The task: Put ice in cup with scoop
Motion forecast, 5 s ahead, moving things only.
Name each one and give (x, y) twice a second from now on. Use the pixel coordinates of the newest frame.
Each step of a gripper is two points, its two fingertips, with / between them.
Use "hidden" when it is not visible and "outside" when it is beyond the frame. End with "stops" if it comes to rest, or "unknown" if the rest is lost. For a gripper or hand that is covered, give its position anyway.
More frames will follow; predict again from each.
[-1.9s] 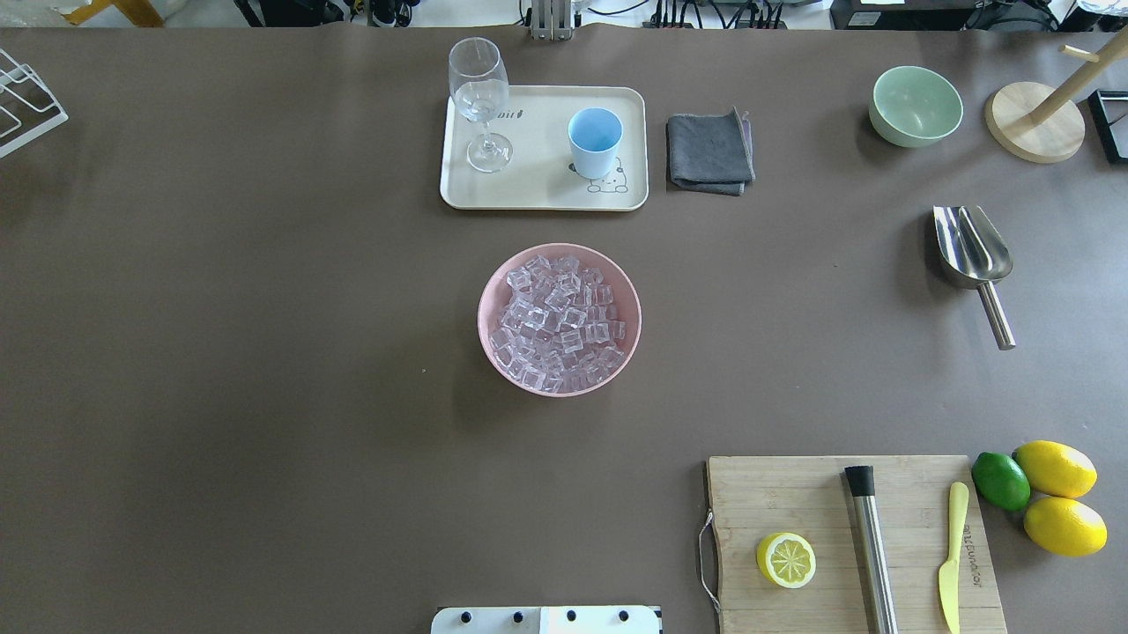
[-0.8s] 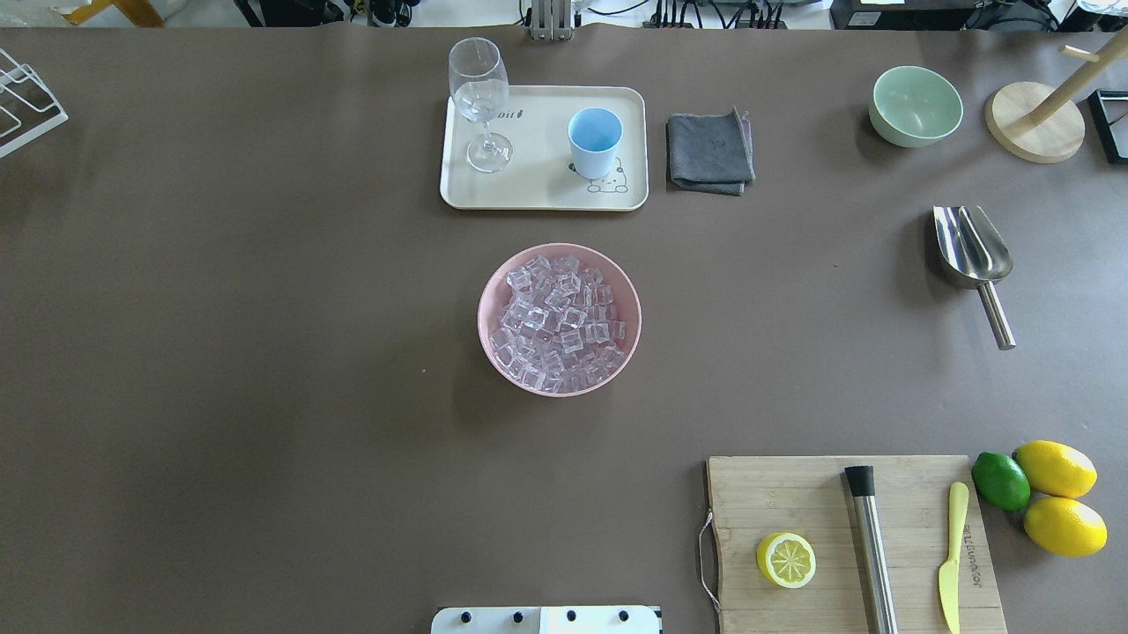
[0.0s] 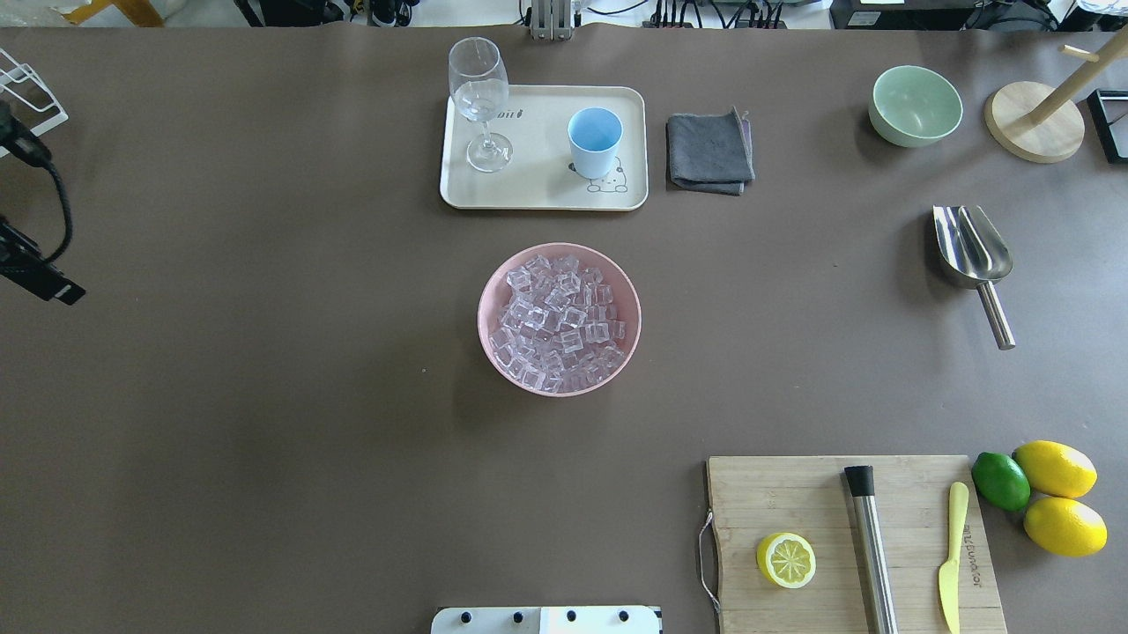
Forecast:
metal scoop: (976, 264) (976, 264) (976, 264) (976, 264) (976, 264) (976, 264) (977, 264) (983, 268) (980, 271) (991, 254) (994, 210)
robot's left gripper: (61, 259)/(99, 304) (236, 312)/(246, 368) (351, 345)/(347, 407) (429, 355)/(426, 421) (469, 343)/(465, 409) (469, 319)/(469, 383) (462, 299)/(464, 360) (469, 281)/(471, 340) (476, 282)/(477, 342) (473, 290)/(473, 350) (474, 292)/(474, 352)
robot's right gripper: outside (1112, 269)/outside (1009, 274)/(1078, 288) (980, 297)/(1046, 302) (967, 315)/(1025, 318) (966, 321)/(1010, 323) (971, 327)/(1001, 329) (984, 336)/(999, 336) (1000, 336)/(1015, 335) (1049, 293)/(1065, 288) (1051, 282)/(1064, 273)

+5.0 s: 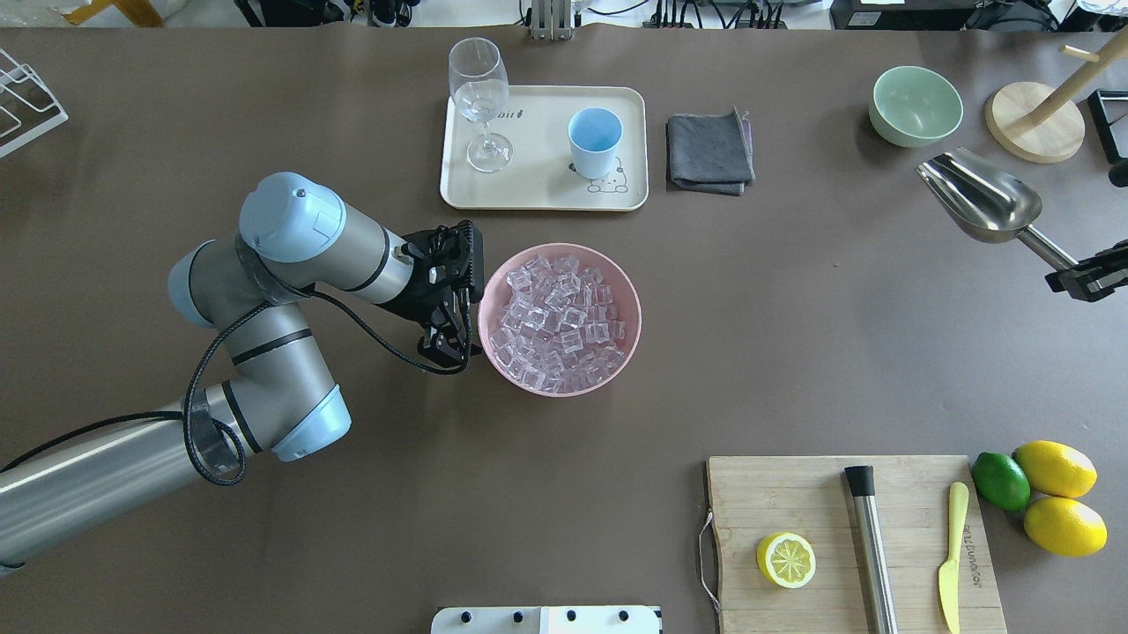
metal scoop: (994, 210) (947, 200) (914, 201) (797, 249) (729, 256) (689, 261) hidden hidden hidden hidden (634, 324)
robot's right gripper: (1051, 282)/(1064, 273) (1016, 260)/(1027, 248) (921, 277)/(929, 260) (874, 279)/(878, 260) (804, 269)/(806, 250) (749, 270)/(749, 251) (736, 288)/(736, 269) (724, 301)/(723, 283) (709, 305)/(708, 287) (695, 303)/(694, 285) (698, 309)/(697, 292)

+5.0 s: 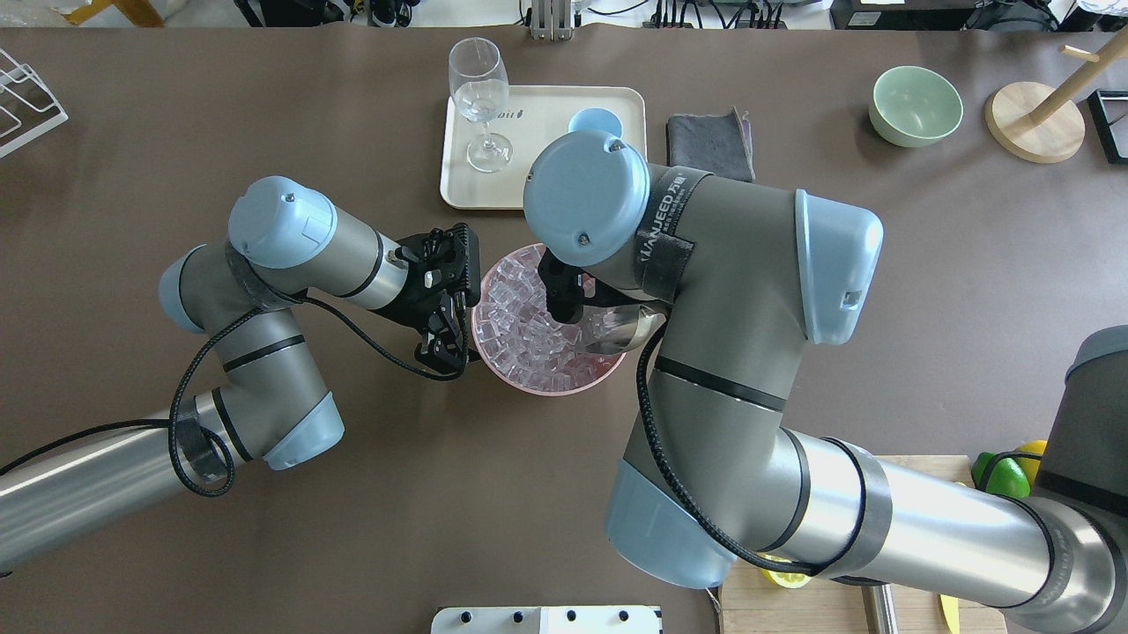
metal scoop: (634, 324) (634, 326) (627, 327) (624, 329) (616, 319) (613, 313) (612, 307) (610, 301) (601, 292) (593, 281) (591, 272)
clear ice cube: (506, 278) (506, 278) (504, 277) (504, 276) (501, 275) (495, 269) (490, 262) (485, 256) (479, 259) (476, 261) hidden
clear ice cube: (527, 264) (527, 264) (527, 263) (527, 262) (524, 261) (518, 254) (513, 247) (508, 240) (502, 241) stops
small cluster of clear ice cubes: (562, 322) (562, 322) (562, 321) (559, 320) (555, 314) (552, 306) (549, 298) (546, 291) (544, 281) (540, 269) (538, 256)
robot's right gripper: (698, 309)/(697, 292) (702, 315)/(702, 297) (697, 320)/(697, 303) (692, 329)/(693, 312) (690, 330)/(692, 313) (687, 332)/(690, 315) (679, 333)/(683, 317) (684, 336)/(689, 321) (679, 335)/(685, 320) (667, 330)/(674, 315) (663, 327)/(671, 313)

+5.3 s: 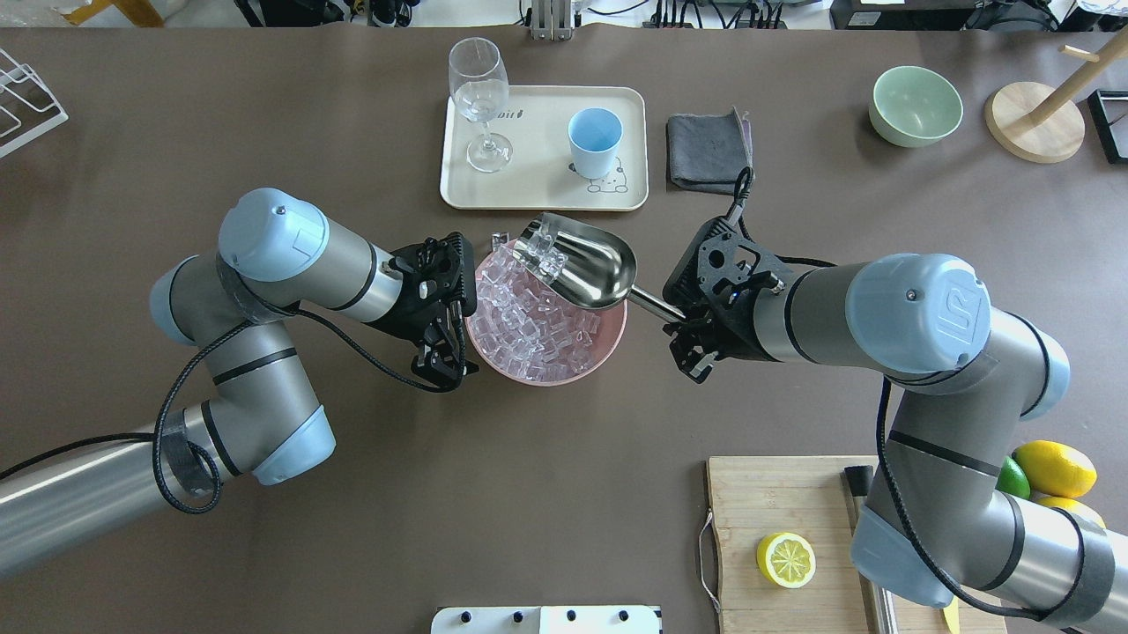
metal scoop: (594, 269) (627, 240) (659, 206) (681, 155) (673, 145) (665, 129) (659, 129) (712, 144) (849, 163) (907, 196) (956, 229)
small cluster of clear ice cubes: (541, 252) (577, 218) (615, 182) (644, 140) (636, 134) (624, 120) (608, 122) hidden hidden hidden hidden
robot's left gripper: (468, 308)/(471, 370) (466, 313)/(469, 374) (453, 320)/(455, 382) (407, 320)/(408, 385) (316, 283)/(324, 349) (263, 268)/(277, 330) (221, 273)/(241, 330) (74, 208)/(107, 252) outside outside outside
robot's right gripper: (669, 330)/(678, 316) (706, 289)/(717, 278) (734, 236)/(747, 227) (727, 221)/(740, 212) (721, 187)/(733, 177) (708, 168)/(719, 158) (715, 172)/(726, 161) (779, 187)/(792, 176) (873, 223)/(889, 218) (948, 271)/(965, 272) (1001, 311)/(1016, 313)

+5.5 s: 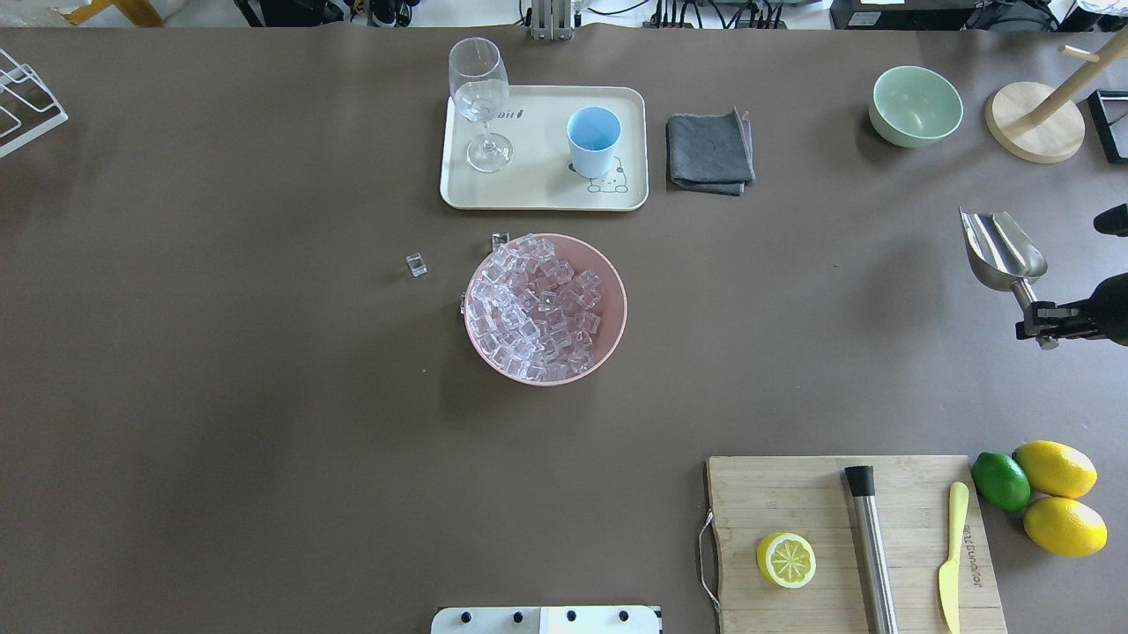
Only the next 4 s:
metal scoop: (1008, 266) (1016, 276) (1016, 280) (1010, 292) stops
robot's right gripper: (1018, 332)/(1033, 333) (1026, 342)/(1041, 343) (1025, 345)/(1041, 346) (1014, 346)/(1051, 349) (1029, 342)/(1093, 343) outside outside outside outside

